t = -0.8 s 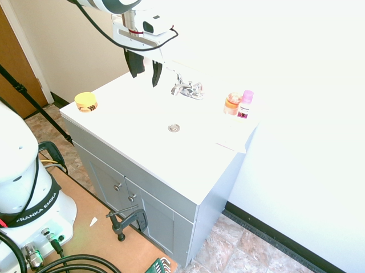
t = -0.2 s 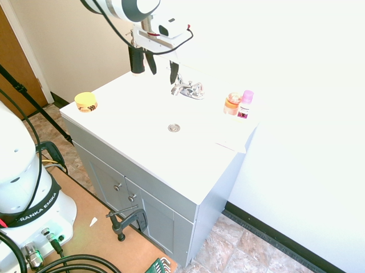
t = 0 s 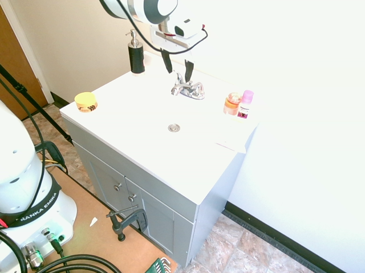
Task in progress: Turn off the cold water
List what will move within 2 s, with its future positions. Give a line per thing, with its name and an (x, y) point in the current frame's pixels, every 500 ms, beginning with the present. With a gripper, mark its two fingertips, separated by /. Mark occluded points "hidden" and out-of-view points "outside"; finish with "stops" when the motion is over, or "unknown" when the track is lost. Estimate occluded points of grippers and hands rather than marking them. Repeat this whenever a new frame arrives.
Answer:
robot gripper: (170, 73)/(187, 82) (180, 79)/(197, 89) (191, 86)/(207, 96) (201, 90)/(216, 99) (205, 87)/(220, 96)

